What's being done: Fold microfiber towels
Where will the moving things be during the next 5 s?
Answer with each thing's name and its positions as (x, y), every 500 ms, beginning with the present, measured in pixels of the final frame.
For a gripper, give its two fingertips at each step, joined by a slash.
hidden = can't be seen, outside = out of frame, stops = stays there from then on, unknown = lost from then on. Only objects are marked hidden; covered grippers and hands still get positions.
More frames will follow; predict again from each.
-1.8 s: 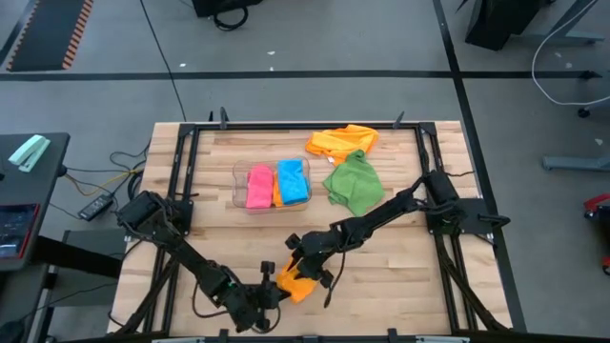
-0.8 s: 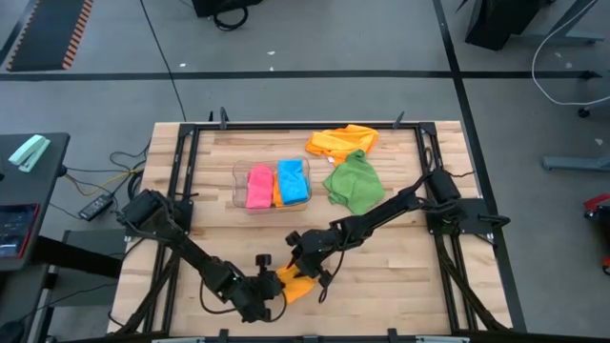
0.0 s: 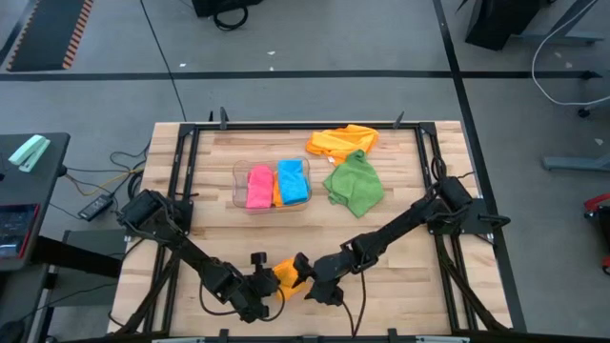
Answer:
folded orange towel: (289, 278) (288, 277) (288, 275) (286, 273) (285, 243) (285, 201) (289, 187) (294, 182) (298, 178) stops
robot's left gripper: (279, 281)/(279, 282) (278, 279)/(278, 280) (279, 277)/(279, 279) (279, 277)/(279, 279) (275, 262)/(276, 273) (272, 257)/(272, 265) (270, 256)/(270, 262) (268, 255)/(268, 260) (268, 257)/(267, 262) (267, 258)/(267, 263) (265, 261)/(264, 266)
robot's right gripper: (304, 299)/(292, 288) (303, 282)/(288, 278) (296, 269)/(284, 268) (292, 271)/(289, 270) (296, 249)/(294, 248) (294, 201)/(294, 198) (295, 184)/(296, 182) (304, 181)/(306, 178) (306, 179)/(312, 171) (309, 175)/(317, 167) (308, 172)/(316, 164)

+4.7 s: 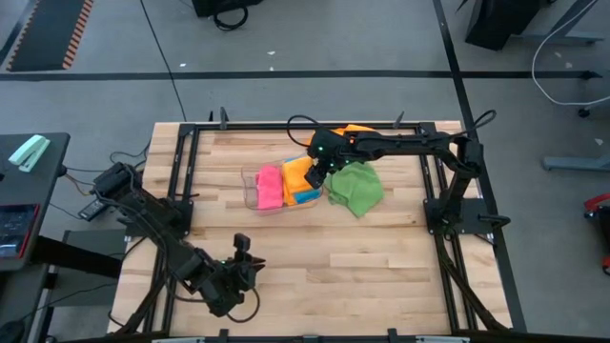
green towel: (355, 185) (355, 185) (355, 185) (355, 185) (355, 185) (355, 185) (352, 193) (338, 234) (331, 267) (326, 260) (323, 255)
robot's left gripper: (265, 260)/(265, 265) (265, 261)/(264, 266) (265, 261)/(264, 266) (265, 261)/(265, 265) (266, 263)/(266, 266) (266, 263)/(266, 266) (279, 257)/(279, 261) (302, 244)/(303, 253) (312, 242)/(315, 259) (313, 230)/(317, 247) (298, 238)/(301, 249)
robot's right gripper: (309, 175)/(317, 167) (312, 174)/(319, 165) (306, 164)/(313, 154) (336, 157)/(340, 145) (353, 155)/(356, 143) (354, 155)/(354, 155) (349, 167)/(349, 167) (346, 218)/(346, 218) (333, 230)/(333, 229) (323, 227)/(323, 226) (326, 226)/(326, 224)

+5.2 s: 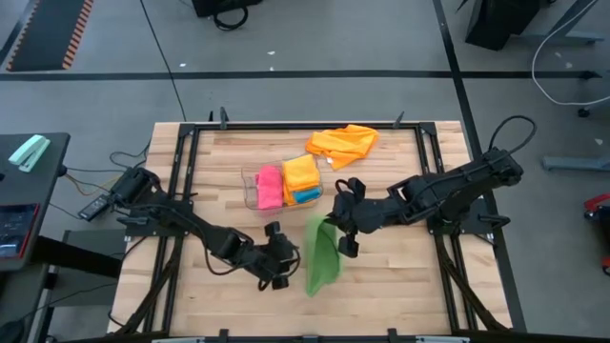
green towel: (323, 253) (321, 247) (318, 242) (317, 238) (316, 237) (315, 237) (313, 239) stops
robot's left gripper: (299, 248)/(301, 258) (302, 270)/(302, 283) (309, 274)/(311, 284) (311, 266)/(316, 276) (295, 256)/(301, 265) (285, 260)/(289, 267) (272, 250)/(275, 257) (271, 248)/(271, 248) (283, 256)/(284, 260) (288, 254)/(293, 264) (293, 258)/(293, 259)
robot's right gripper: (324, 221)/(324, 219) (321, 216)/(321, 215) (315, 210)/(315, 208) stops

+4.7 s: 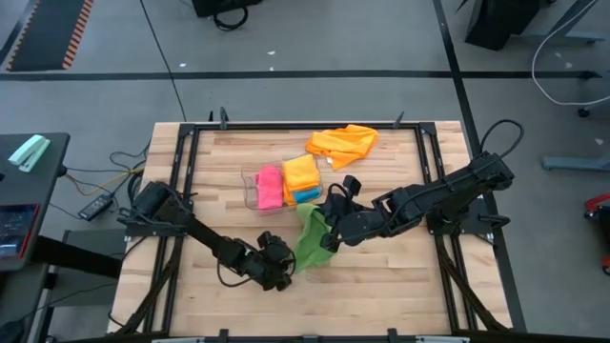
green towel: (313, 239) (311, 243) (315, 282) (312, 283) (309, 285) (310, 273) (310, 265) (309, 261) stops
robot's left gripper: (291, 255)/(294, 261) (289, 264)/(290, 265) (282, 274)/(282, 275) (266, 282)/(266, 284) (263, 272)/(262, 274) (272, 239)/(272, 240) (277, 232)/(277, 232) (275, 226)/(275, 227) (271, 222)/(271, 224) (277, 248)/(274, 253) (275, 280)/(265, 283)
robot's right gripper: (314, 208)/(315, 207) (317, 221)/(317, 220) (347, 267)/(347, 266) (368, 289)/(367, 288) (363, 275)/(362, 274) (349, 231)/(349, 230) (341, 219)/(341, 214) (347, 236)/(345, 223) (337, 272)/(333, 261) (343, 277)/(342, 265) (340, 269)/(340, 257)

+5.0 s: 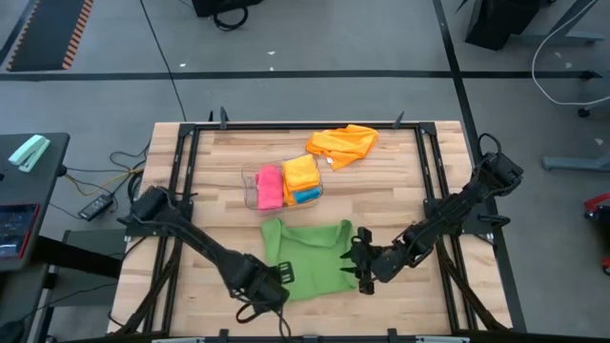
green towel: (309, 260) (309, 260) (302, 264) (284, 274) (265, 286) (281, 275) (293, 269) (328, 243) (341, 217) (371, 169) (349, 185)
robot's left gripper: (275, 280)/(265, 283) (273, 272)/(265, 273) (271, 274)/(271, 274) (221, 291)/(220, 292) (230, 298)/(230, 299) (299, 259)/(299, 260) (309, 255)/(309, 256) (345, 214)/(345, 215) (357, 192)/(357, 193) (375, 107)/(376, 107) (356, 202)/(356, 203)
robot's right gripper: (340, 269)/(340, 257) (342, 272)/(342, 260) (342, 272)/(342, 260) (345, 271)/(345, 260) (343, 273)/(343, 261) (344, 278)/(343, 266) (352, 279)/(352, 266) (362, 282)/(362, 270) (361, 253)/(364, 241) (378, 215)/(382, 203) (384, 231)/(386, 219)

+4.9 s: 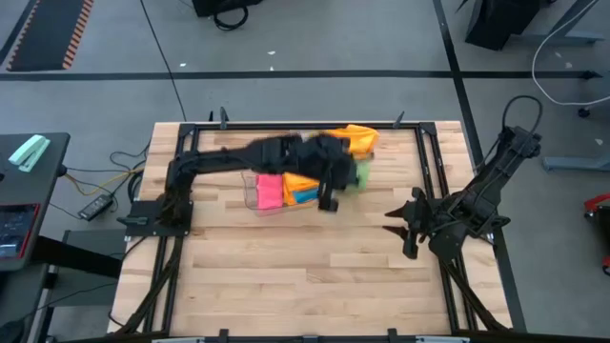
green towel: (351, 174) (341, 227) (339, 238) (337, 243) (337, 243) (336, 243) (340, 243) (350, 242) (360, 241) (360, 240) (355, 242)
robot's left gripper: (361, 181)/(361, 182) (331, 256)/(330, 258) (322, 291)/(321, 293) (311, 275)/(305, 287) (306, 273)/(303, 281) (303, 278)/(301, 285) (303, 279)/(301, 284) (309, 280)/(306, 285) (322, 280)/(318, 287) (321, 260)/(318, 267) (296, 279)/(295, 283)
robot's right gripper: (383, 226)/(385, 215) (384, 238)/(385, 226) (368, 239)/(371, 227) (349, 244)/(352, 233) (347, 220)/(352, 211) (342, 211)/(346, 204) (353, 210)/(353, 210) (392, 215)/(392, 214) (404, 227)/(407, 222) (367, 237)/(371, 228) (367, 240)/(371, 231)

